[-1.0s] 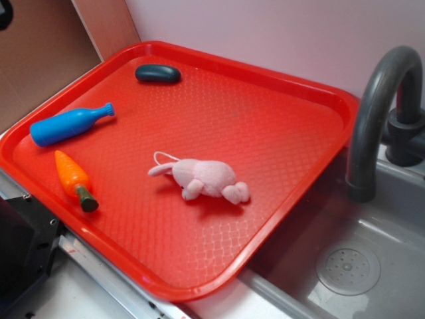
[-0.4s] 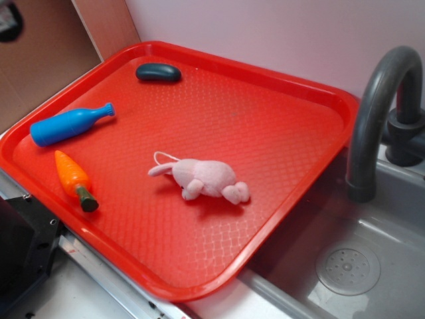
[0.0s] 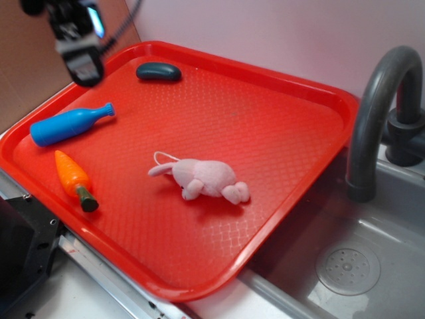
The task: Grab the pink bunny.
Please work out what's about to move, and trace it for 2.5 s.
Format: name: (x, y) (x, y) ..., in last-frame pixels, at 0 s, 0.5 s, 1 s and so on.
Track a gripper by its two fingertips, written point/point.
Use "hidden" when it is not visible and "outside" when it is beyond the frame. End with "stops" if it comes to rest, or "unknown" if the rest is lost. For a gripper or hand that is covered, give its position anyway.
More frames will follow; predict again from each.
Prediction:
pink plush bunny: (203, 179) (203, 179) (203, 179) (203, 180) (202, 175) (150, 58)
robot's right gripper: (92, 45)/(96, 77) (170, 92)/(152, 133) (203, 137)/(189, 181) (214, 169)/(201, 212) (208, 170)/(200, 202) (156, 66)/(166, 87)

